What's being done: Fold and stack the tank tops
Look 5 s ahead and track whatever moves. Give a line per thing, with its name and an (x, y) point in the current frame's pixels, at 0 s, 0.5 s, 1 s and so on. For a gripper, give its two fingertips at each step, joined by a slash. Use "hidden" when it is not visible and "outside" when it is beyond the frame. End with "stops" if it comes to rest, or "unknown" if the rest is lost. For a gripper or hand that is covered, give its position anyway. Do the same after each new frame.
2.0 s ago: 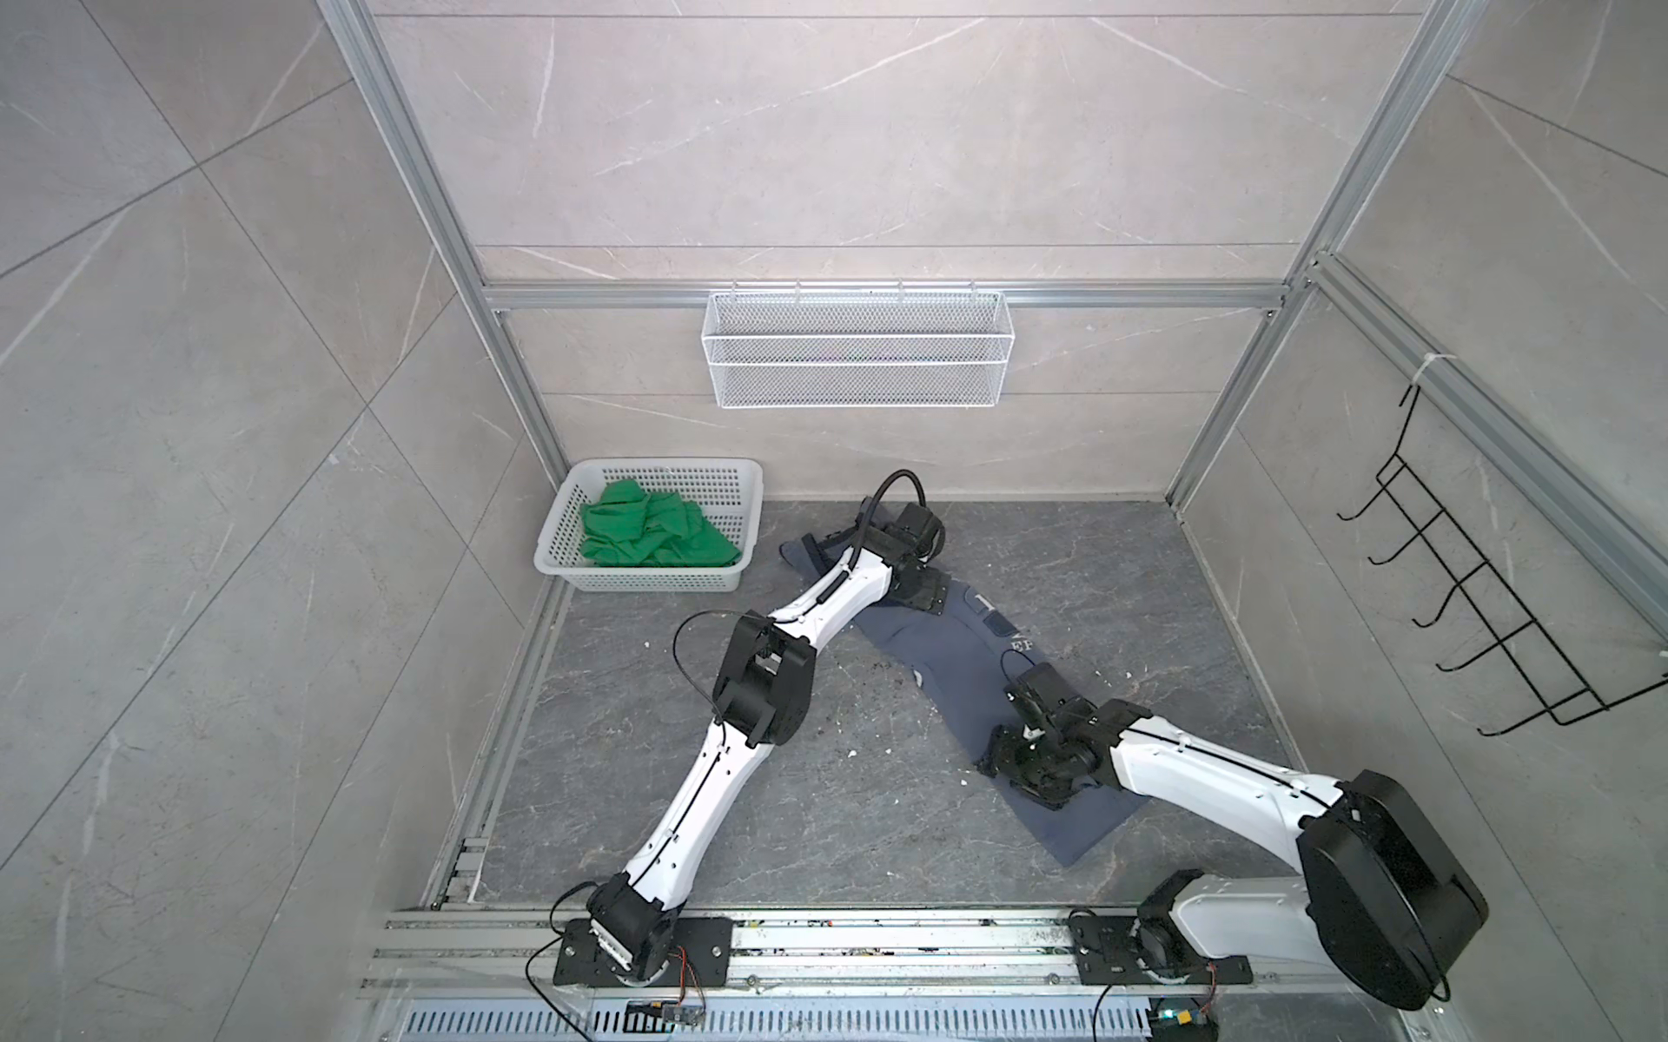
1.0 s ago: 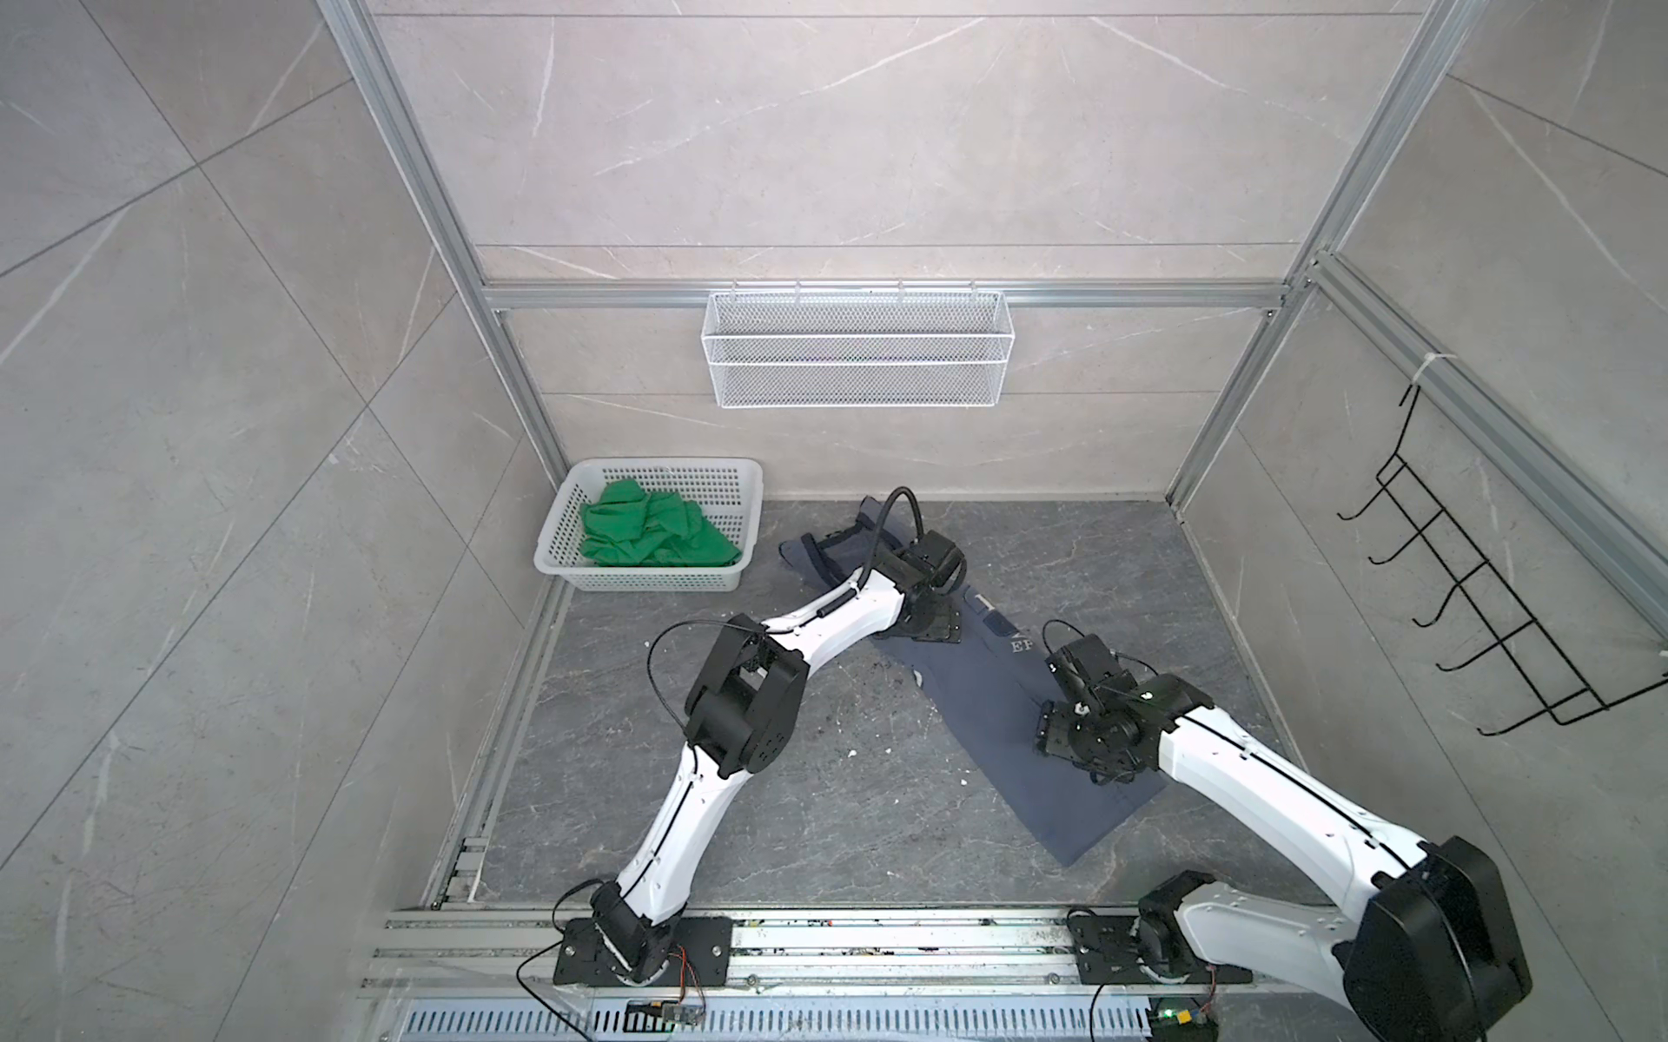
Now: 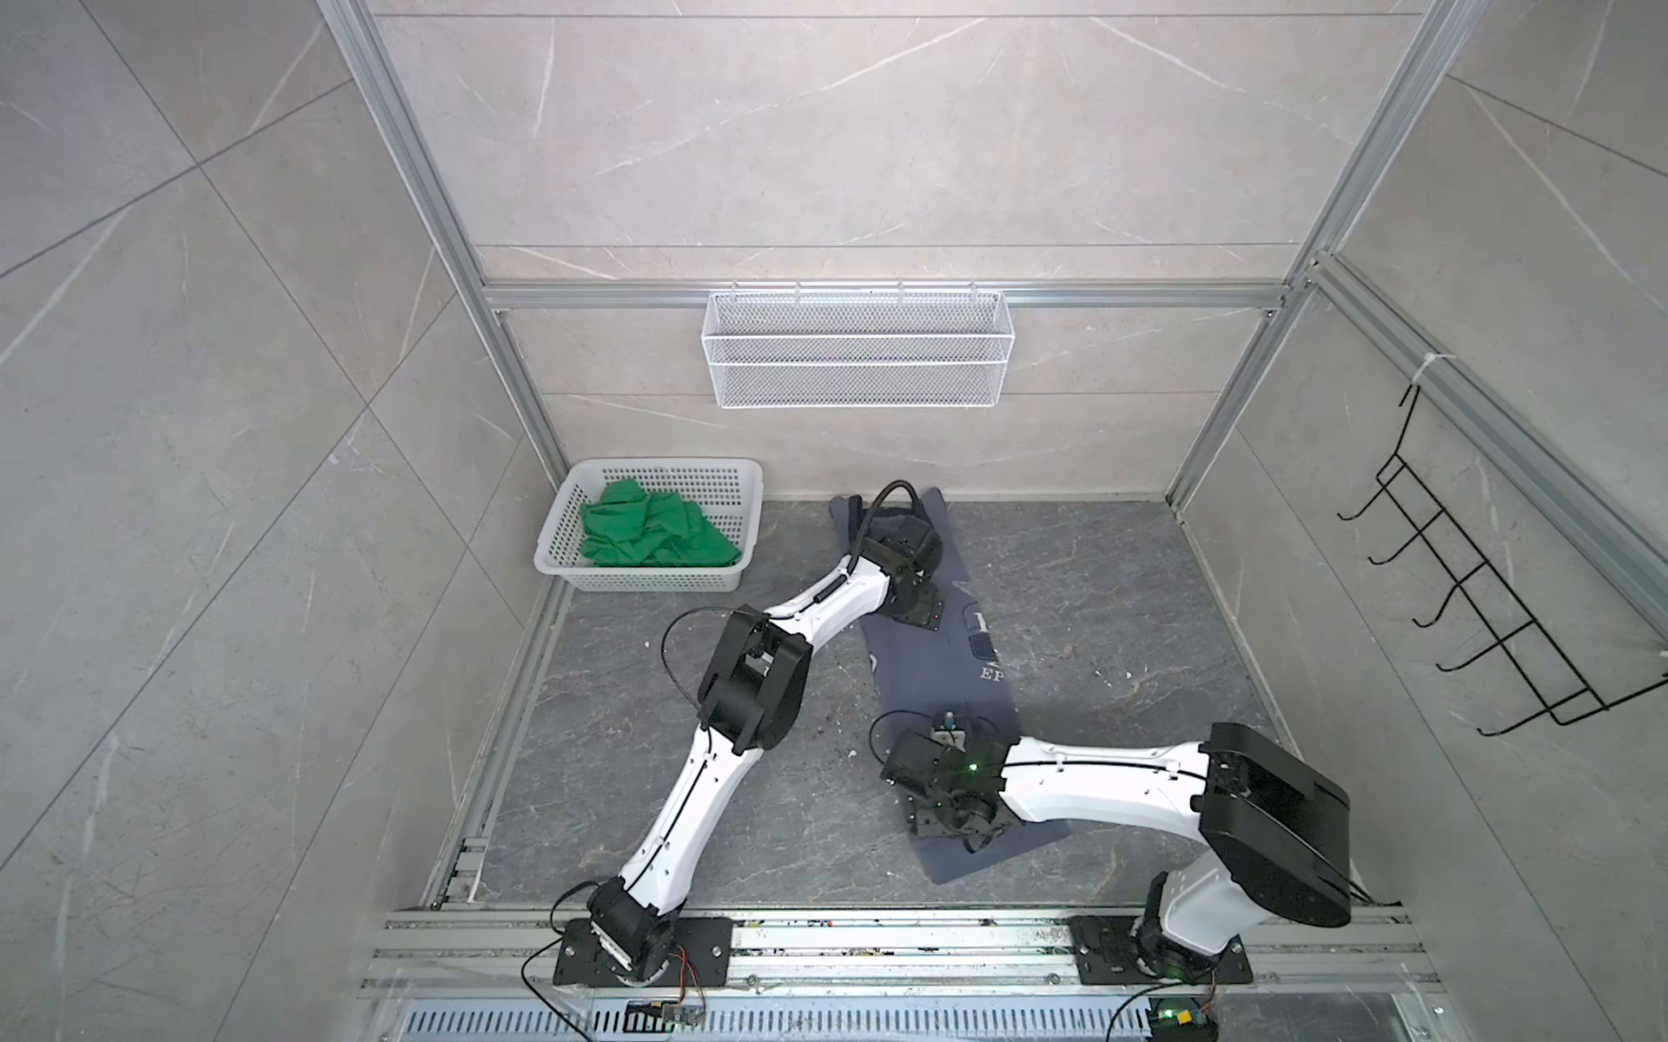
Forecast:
navy printed tank top: (946, 690) (941, 693) (935, 693) (933, 693) (933, 693) (933, 693) (933, 693) (935, 696) (936, 690) (933, 662) (930, 628)
robot's left gripper: (889, 601)/(935, 612) (893, 592)/(939, 603) (903, 590)/(948, 601) (897, 583)/(948, 591) (825, 716)/(878, 714) (833, 848)/(876, 845) (863, 861)/(895, 859) (881, 861)/(891, 860) (880, 864)/(880, 864) (880, 722)/(881, 722) (881, 625)/(882, 625)
robot's right gripper: (918, 817)/(970, 815) (933, 809)/(988, 815) (929, 834)/(982, 835) (935, 817)/(990, 820) (1022, 814)/(1066, 829) (1008, 852)/(1037, 864) (1002, 852)/(1014, 858) (1008, 860)/(1013, 862) (1007, 870)/(1011, 871) (992, 748)/(995, 750) (977, 636)/(979, 637)

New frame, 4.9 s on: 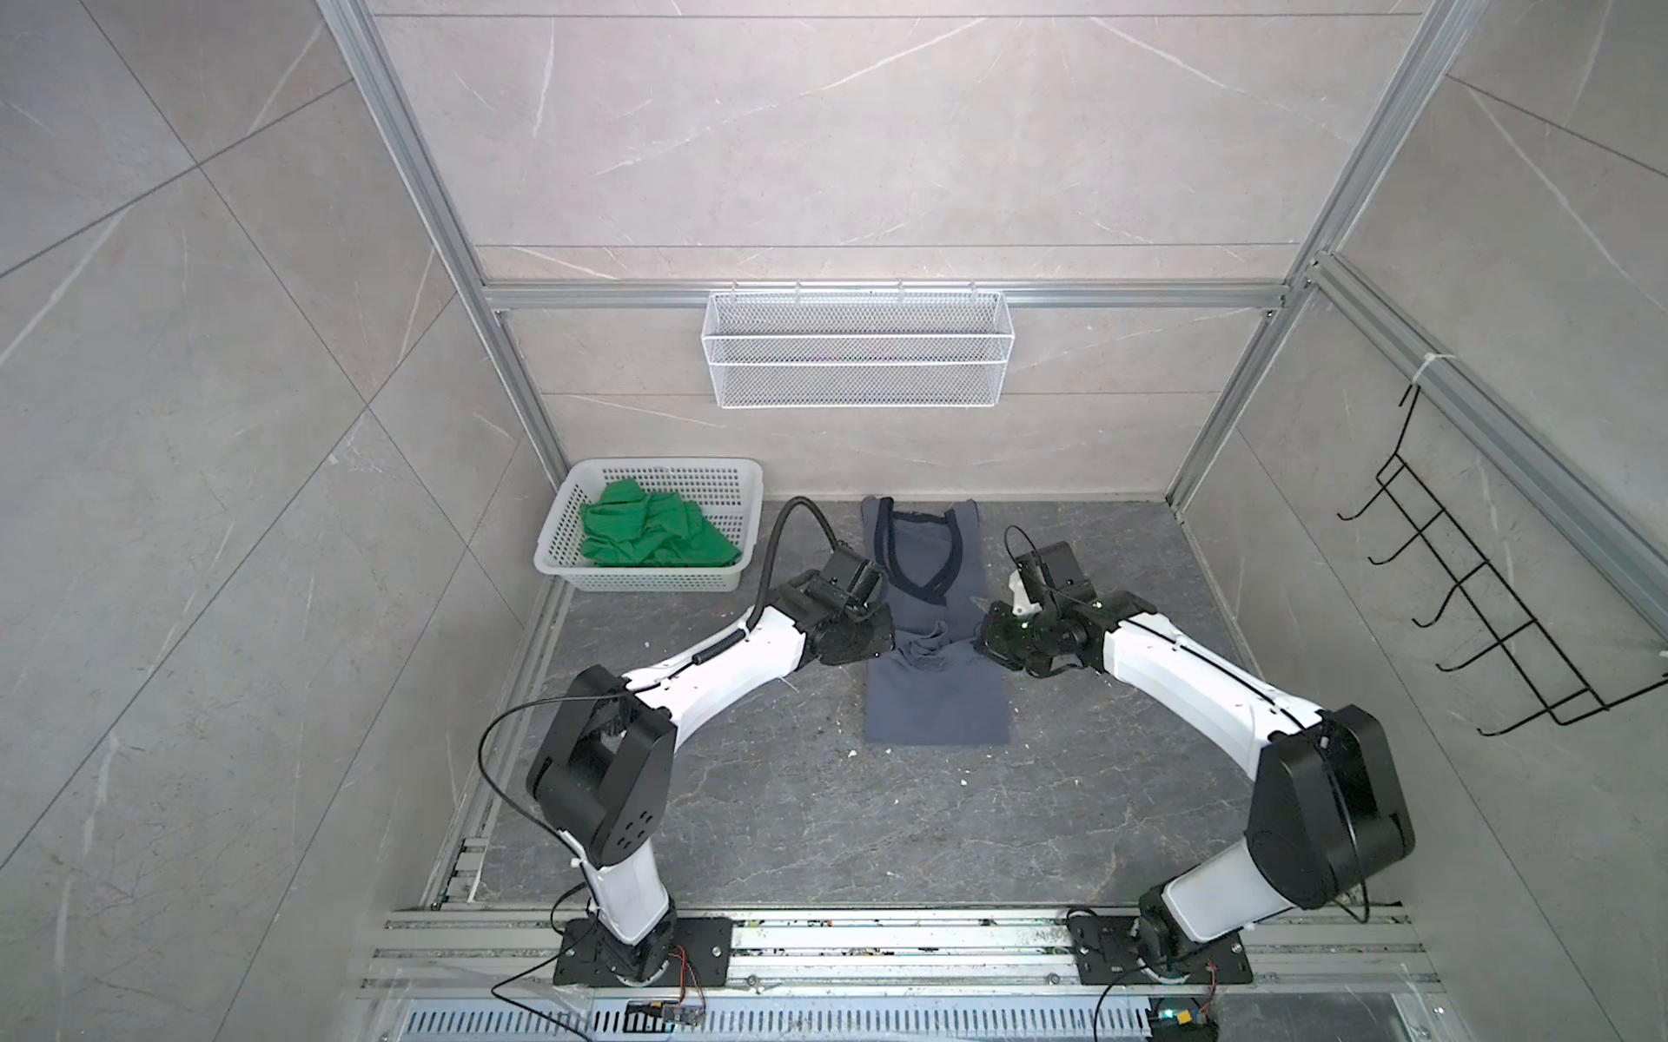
navy printed tank top: (930, 630) (930, 620) (930, 612) (930, 599) (930, 591) (930, 591) (930, 591) (930, 591) (933, 604) (929, 642) (936, 643)
robot's left gripper: (880, 637)/(881, 637) (891, 609)/(891, 609) (883, 604)/(884, 604) (891, 576)/(892, 576) (863, 579)/(893, 569) (839, 611)/(880, 599) (866, 681)/(904, 668) (881, 681)/(903, 672) (887, 693)/(890, 692) (887, 726)/(889, 725) (884, 665)/(888, 664)
robot's right gripper: (977, 646)/(980, 647) (977, 616)/(979, 617) (974, 607)/(976, 608) (975, 583)/(977, 584) (962, 565)/(995, 581) (984, 617)/(1020, 634) (986, 667)/(1015, 687) (986, 674)/(1000, 685) (996, 694)/(999, 696) (1014, 718)/(1016, 719) (1018, 653)/(1019, 654)

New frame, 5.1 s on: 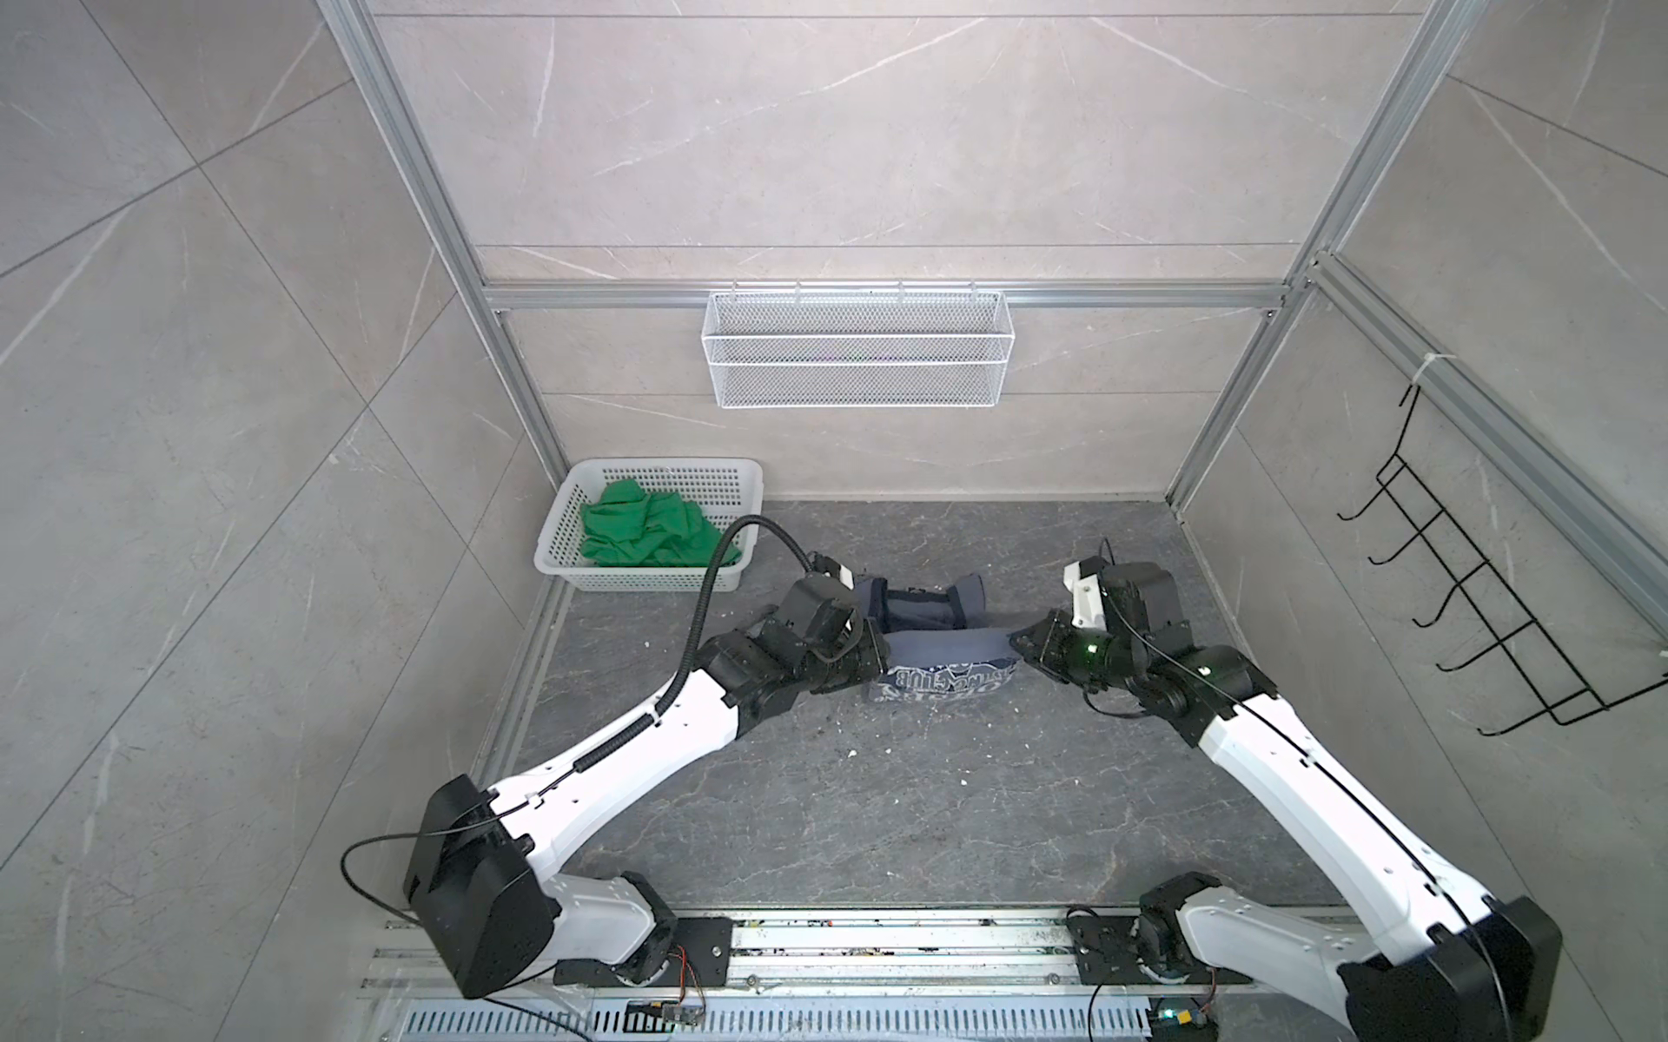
navy printed tank top: (938, 641) (930, 633) (926, 624) (923, 617) (923, 615) (923, 615) (954, 614) (1001, 612) (1005, 610) (1031, 599) (1075, 570)
robot's left gripper: (881, 647)/(886, 646) (862, 586)/(869, 583) (860, 572)/(861, 571) (859, 554)/(868, 549) (819, 567)/(858, 550) (835, 603)/(871, 586) (891, 605)/(913, 596) (888, 604)/(928, 591) (787, 625)/(838, 611) (762, 640)/(815, 627) (752, 645)/(806, 631)
robot's right gripper: (1013, 640)/(1014, 641) (984, 578)/(986, 579) (969, 561)/(970, 562) (956, 552)/(964, 557) (965, 551)/(1001, 569) (954, 599)/(993, 614) (983, 602)/(1008, 612) (1036, 575)/(1082, 594) (955, 628)/(1012, 630) (1012, 628)/(1066, 633) (1046, 593)/(1099, 595)

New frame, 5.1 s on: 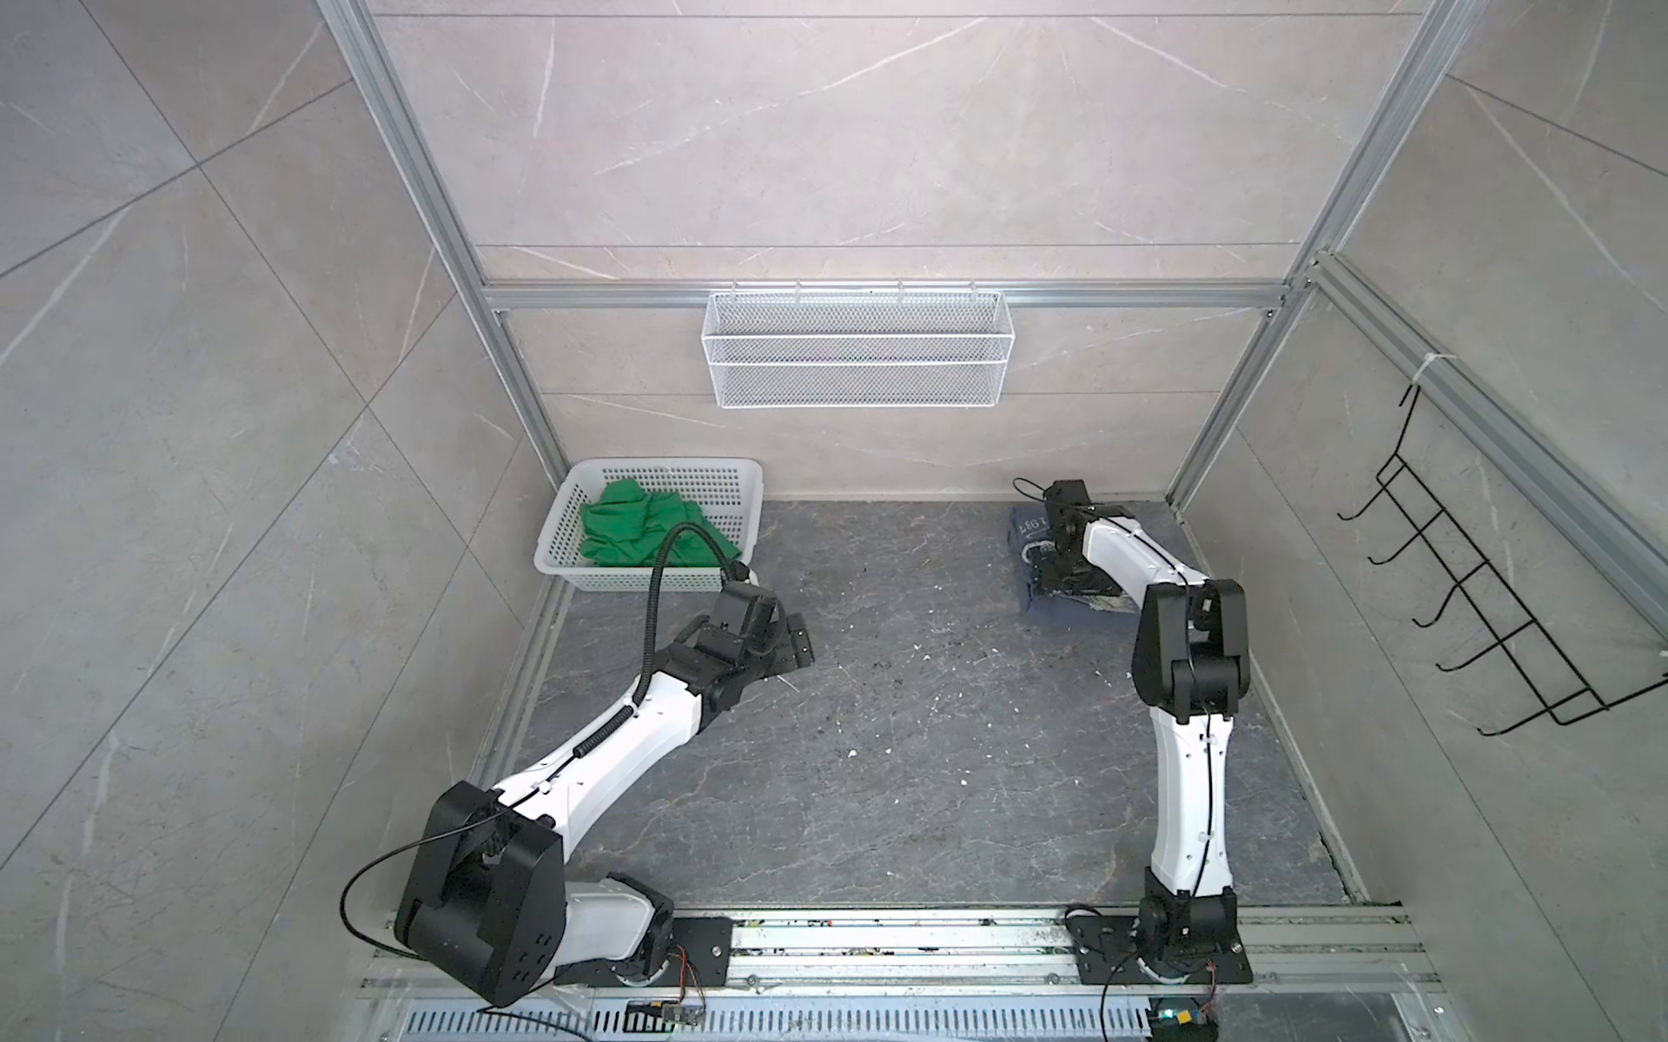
green tank top: (652, 529) (652, 529) (652, 529) (652, 529) (652, 528) (657, 524) (672, 466) (897, 628) (931, 723) (938, 742) (938, 742)
robot's left gripper: (748, 647)/(802, 632) (726, 618)/(782, 602) (621, 543)/(663, 511) (637, 530)/(669, 507) (666, 540)/(672, 536) (646, 462)/(647, 462) (683, 312)/(684, 312) (799, 470)/(813, 467) (758, 690)/(797, 673) (768, 684)/(804, 667) (764, 697)/(799, 680)
robot's right gripper: (1051, 590)/(1104, 590) (1053, 591)/(1109, 593) (1002, 623)/(1061, 630) (993, 675)/(1046, 687) (981, 691)/(1035, 703) (983, 690)/(1038, 702) (986, 696)/(1042, 709) (1003, 688)/(1061, 705) (1006, 704)/(1059, 722) (969, 689)/(1006, 701) (960, 654)/(981, 660)

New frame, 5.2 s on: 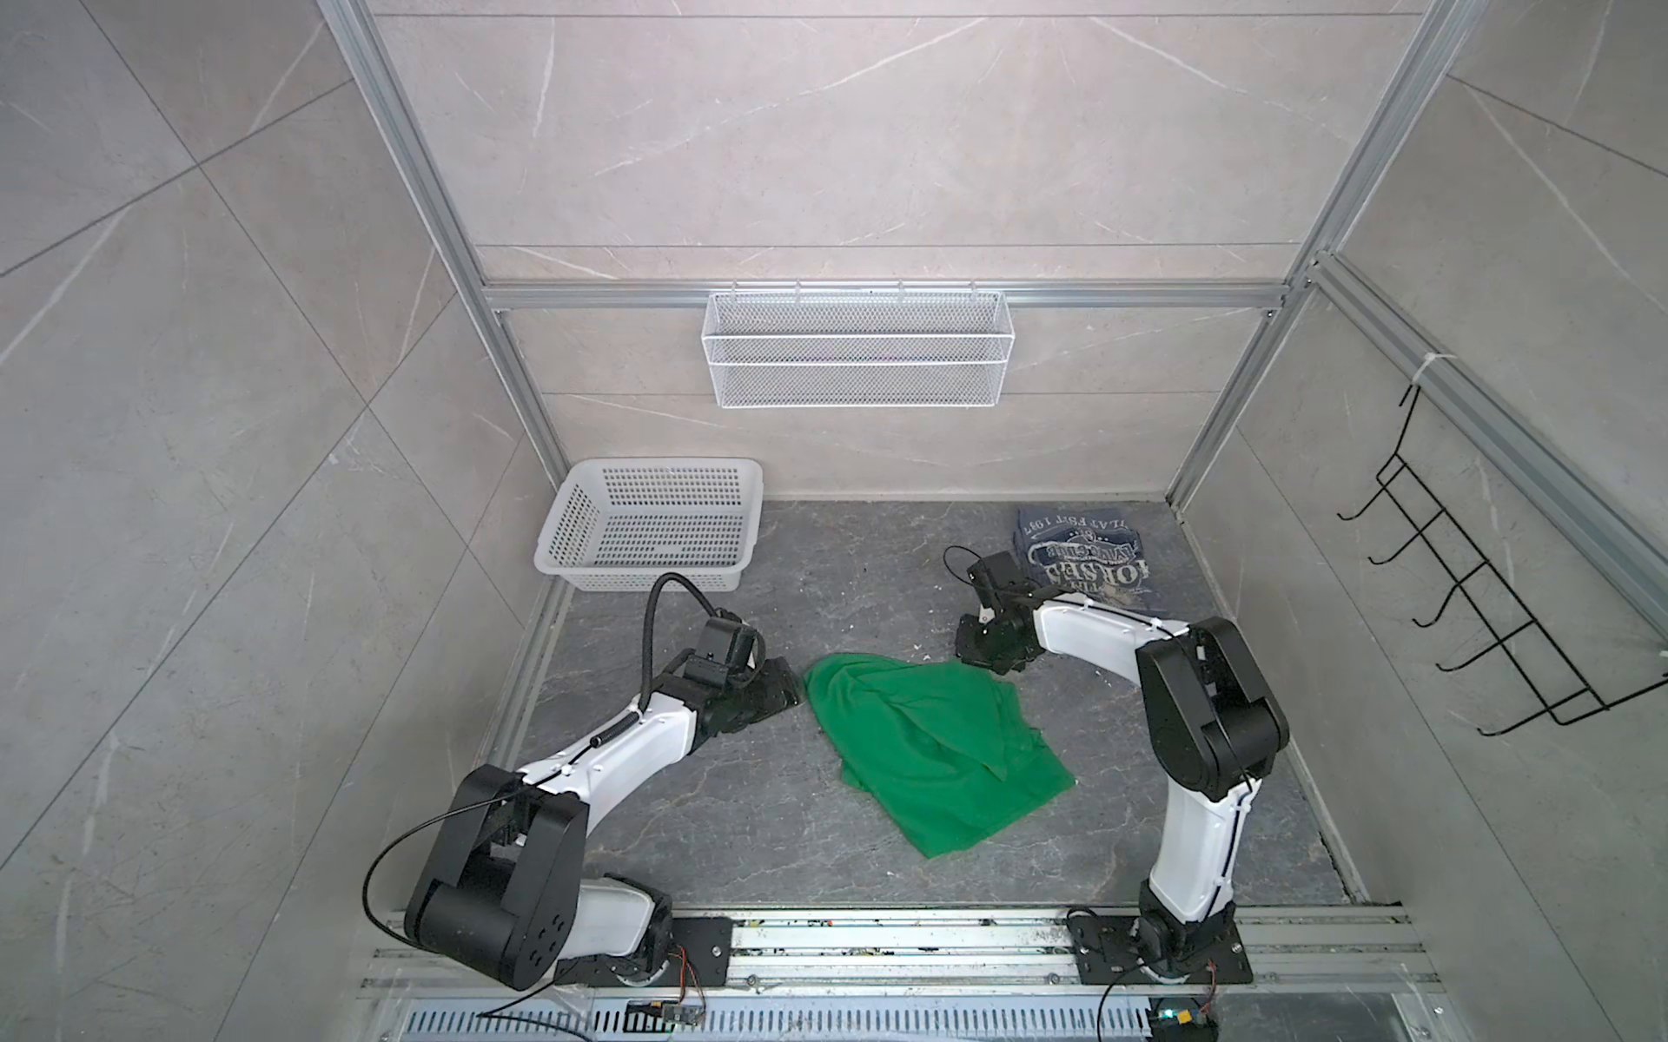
green tank top: (938, 742) (949, 736) (959, 742) (962, 755) (965, 738) (963, 640) (946, 627) (951, 644) (932, 669) (933, 705) (943, 724)
robot's left gripper: (763, 700)/(799, 684) (766, 698)/(802, 681) (816, 685)/(853, 673) (839, 715)/(875, 713) (851, 714)/(852, 714) (777, 533)/(777, 533) (753, 550)/(753, 550) (773, 545)/(773, 545) (734, 605)/(734, 605) (757, 795)/(789, 789) (836, 735)/(867, 733)
robot's right gripper: (963, 654)/(978, 658) (1008, 623)/(1010, 623) (1127, 748)/(1129, 749) (1118, 748)/(1120, 748) (1129, 723)/(1130, 723) (1174, 580)/(1176, 581) (1161, 563)/(1163, 563) (1149, 551)/(1152, 552) (1179, 610)/(1181, 611) (1098, 802)/(1100, 804) (1097, 798)/(1099, 800)

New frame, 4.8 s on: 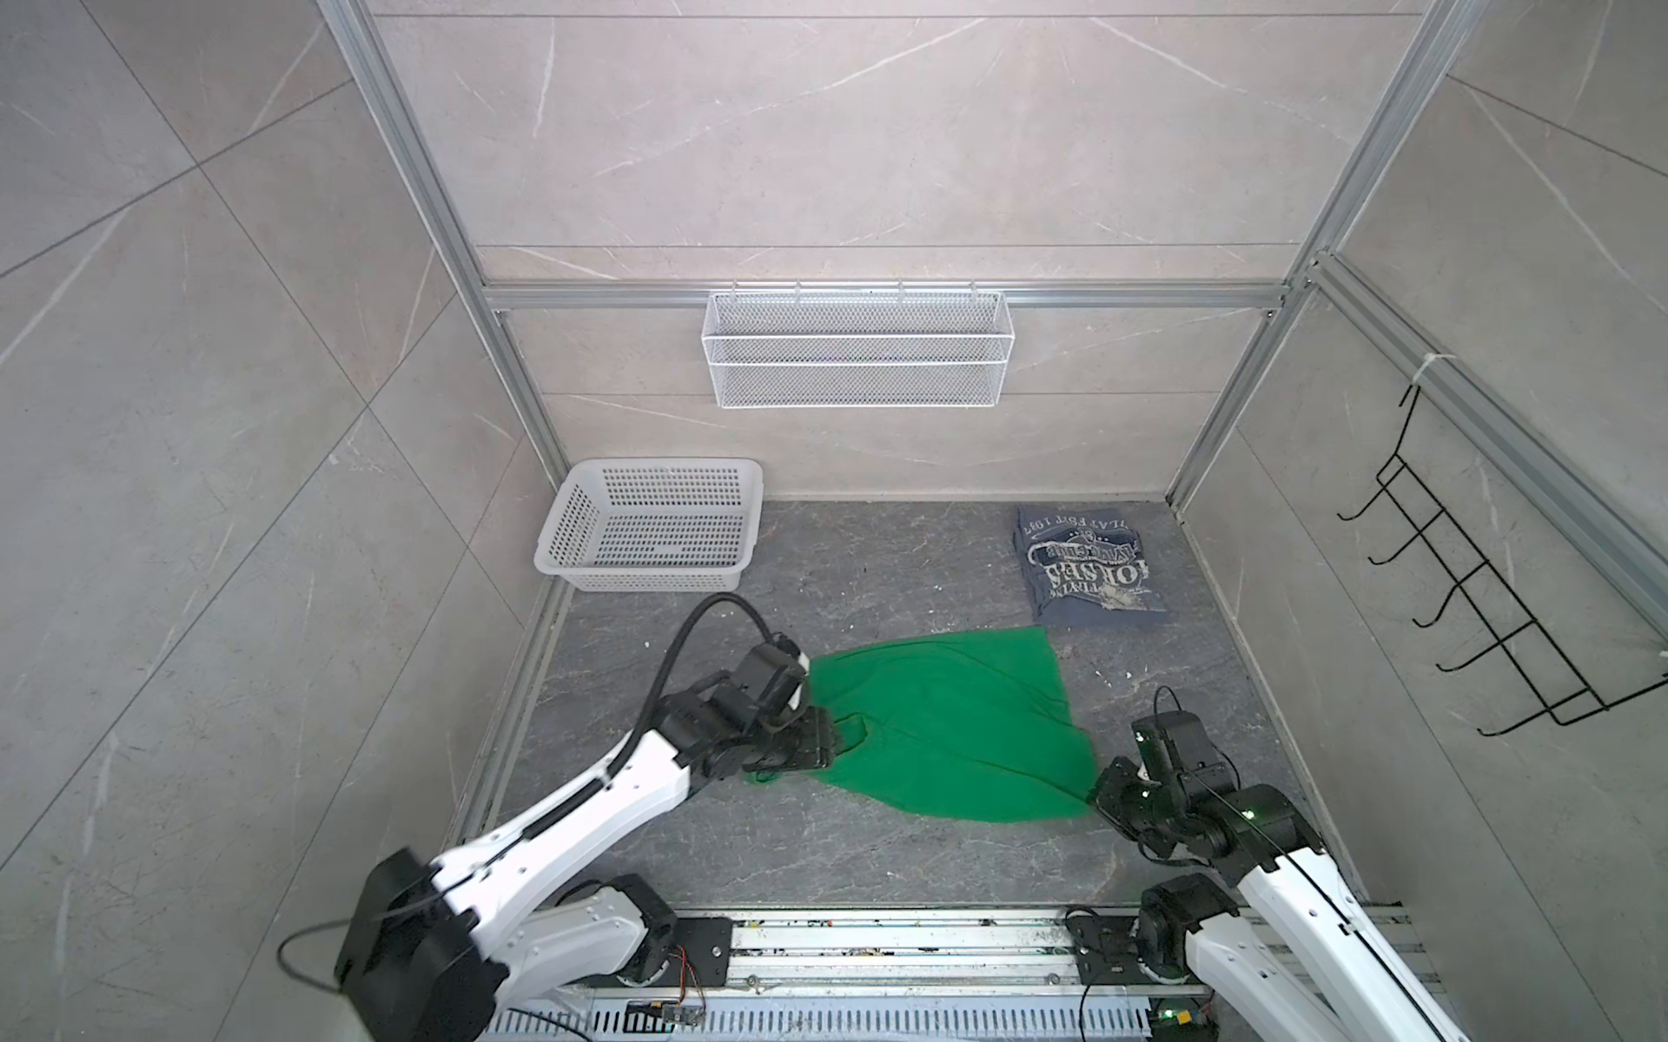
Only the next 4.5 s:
robot's left gripper: (806, 744)/(839, 741) (848, 730)/(874, 730) (863, 730)/(880, 731) (871, 723)/(871, 723) (820, 662)/(820, 662) (788, 761)/(788, 761) stops
robot's right gripper: (1097, 800)/(1098, 801) (1098, 797)/(1100, 798) (1099, 797)/(1101, 798) (1106, 778)/(1107, 779) (1106, 705)/(1107, 706) (1062, 824)/(1084, 843) (1022, 797)/(1037, 808) (1005, 801)/(1020, 813) (1007, 788)/(1008, 788) (1013, 766)/(1015, 767)

